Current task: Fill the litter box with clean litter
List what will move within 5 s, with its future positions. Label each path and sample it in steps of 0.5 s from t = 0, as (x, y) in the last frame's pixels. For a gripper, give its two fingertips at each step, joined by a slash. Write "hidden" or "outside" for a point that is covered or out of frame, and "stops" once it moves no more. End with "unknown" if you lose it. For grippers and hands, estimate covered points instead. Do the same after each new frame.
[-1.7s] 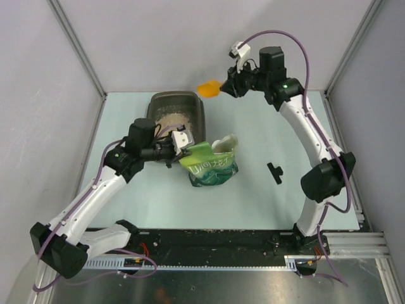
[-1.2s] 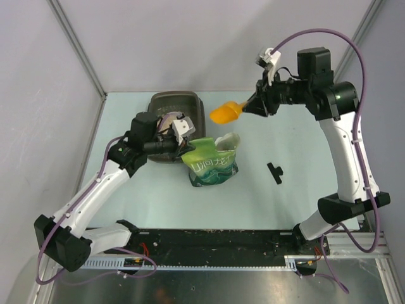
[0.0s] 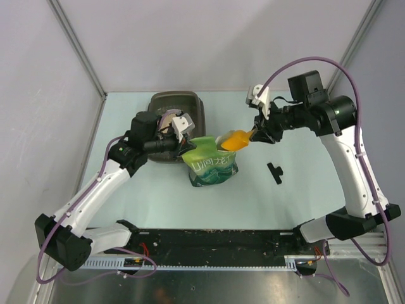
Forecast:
orange plastic scoop: (240, 139) (235, 142) (234, 145) (232, 147) (232, 145) (238, 138) (239, 139) (240, 140) (242, 140) (244, 139) (236, 131)
robot's left gripper: (196, 145)/(196, 145) (199, 148)/(199, 148) (206, 150)/(206, 150) (207, 149)/(207, 149) (206, 147)/(206, 147) (202, 146)/(202, 146) (200, 145)/(200, 145) (198, 145)/(198, 145) (196, 144)/(196, 144) stops
robot's right gripper: (250, 138)/(251, 133) (236, 140)/(239, 137) (237, 142)/(241, 141) (230, 150)/(234, 149) (231, 140)/(234, 141) (246, 129)/(246, 132) (252, 133)/(253, 135) (252, 136)/(252, 139) (264, 133)/(264, 136) (265, 132)/(264, 135) (256, 112)/(256, 114)

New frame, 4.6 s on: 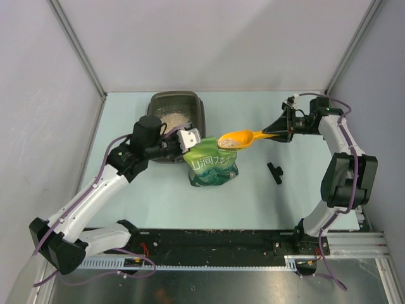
orange plastic scoop: (244, 139) (233, 129) (219, 118) (194, 113) (183, 114) (192, 103) (206, 110) (207, 138) (204, 150) (202, 154) (200, 152)
green litter bag: (212, 161) (212, 161) (213, 161) (208, 164) (193, 170) (183, 173) stops
robot's left gripper: (195, 144)/(195, 144) (194, 146)/(194, 146) (193, 146)/(193, 146) (189, 151)/(189, 151) (157, 157)/(157, 157) (156, 158)/(156, 158) (156, 150)/(156, 150) (156, 150)/(156, 150) (162, 153)/(162, 153) (165, 156)/(165, 156) (168, 155)/(168, 155)
robot's right gripper: (262, 132)/(262, 135) (255, 111)/(255, 114) (232, 111)/(232, 114) (203, 111)/(204, 113) (197, 103)/(199, 103) (192, 106)/(196, 103) (221, 98)/(223, 94) (218, 135)/(218, 130) (205, 145)/(207, 141) (203, 152)/(207, 150) (196, 156)/(199, 155)

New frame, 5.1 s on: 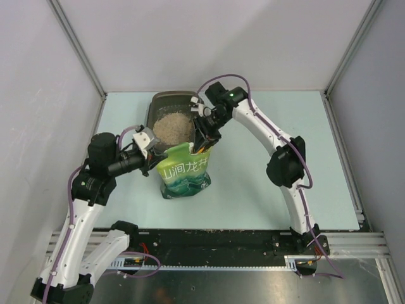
orange plastic scoop: (199, 151) (202, 144) (208, 138) (211, 137) (202, 121) (193, 107) (194, 100) (196, 93) (198, 87) (211, 98) (212, 130)
robot's left gripper: (168, 154)/(168, 154) (164, 153)/(164, 153) (164, 148)/(164, 148) (163, 142)/(163, 142) (161, 145)/(161, 145) (159, 150)/(159, 150) (158, 153)/(158, 153) (158, 157)/(158, 157) (158, 157)/(161, 163) (171, 149)/(174, 155) (174, 155)/(174, 155)
robot's right gripper: (195, 152)/(198, 153) (208, 136)/(210, 138) (221, 124)/(222, 127) (227, 129)/(228, 133) (229, 116)/(229, 119) (207, 100)/(208, 103) (204, 96)/(207, 98) (201, 91)/(205, 92) (200, 87)/(205, 85) (227, 81)/(230, 78) (227, 123)/(228, 120)

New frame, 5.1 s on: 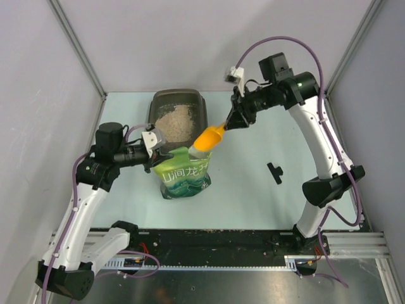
orange plastic scoop: (212, 136) (207, 147) (204, 153) (202, 155) (201, 152) (204, 146) (207, 144) (209, 143) (211, 139) (211, 136) (215, 136)
robot's right gripper: (224, 128)/(225, 124) (213, 139)/(216, 136) (206, 151)/(211, 149) (199, 158)/(203, 157) (200, 149)/(203, 150) (213, 137)/(214, 140) (218, 134)/(219, 137) (223, 130)/(223, 133) (223, 127)/(224, 130) (223, 122)/(224, 125) (229, 121)/(230, 124)

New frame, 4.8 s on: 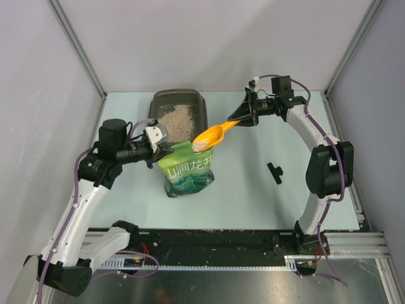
orange plastic scoop: (214, 136) (218, 137) (215, 124) (196, 112) (199, 100) (199, 92) (226, 97) (283, 121) (267, 142) (282, 146) (282, 146)
robot's left gripper: (174, 150)/(174, 150) (173, 150)/(173, 150) (172, 152)/(172, 152) (170, 155)/(170, 155) (169, 159)/(169, 159) (170, 161)/(170, 161) (174, 159)/(174, 159) (176, 157)/(176, 157) (178, 158)/(178, 158) (180, 158)/(180, 158) (185, 158)/(185, 158)
robot's right gripper: (228, 120)/(229, 123) (232, 124)/(232, 128) (231, 112)/(231, 115) (207, 96)/(208, 98) (210, 94)/(212, 95) (205, 85)/(208, 84) (218, 84)/(222, 81) (289, 117)/(292, 119) (278, 134)/(280, 137) (312, 143)/(320, 153) (251, 134)/(264, 135)

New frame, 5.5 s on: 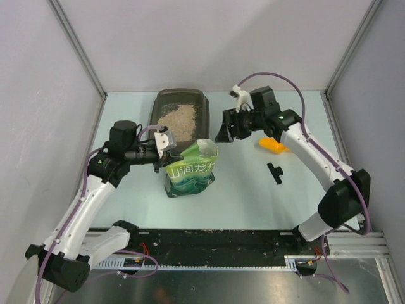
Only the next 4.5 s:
green litter bag: (190, 169) (195, 170) (203, 170) (213, 170) stops
robot's left gripper: (184, 158)/(184, 158) (185, 159)/(185, 159) (201, 157)/(201, 157) (204, 156)/(204, 156) (205, 156)/(205, 156) (205, 156)/(205, 156) (205, 156)/(205, 156) (198, 114)/(201, 123) (216, 142)/(216, 142) (234, 149)/(234, 149)
robot's right gripper: (216, 140)/(226, 136) (211, 149)/(211, 149) (238, 149)/(238, 149) (254, 158)/(260, 146) (239, 175)/(242, 161) (234, 170)/(237, 158) (232, 164)/(233, 161) (231, 162)/(231, 162) (232, 159)/(232, 158) (236, 157)/(238, 152)

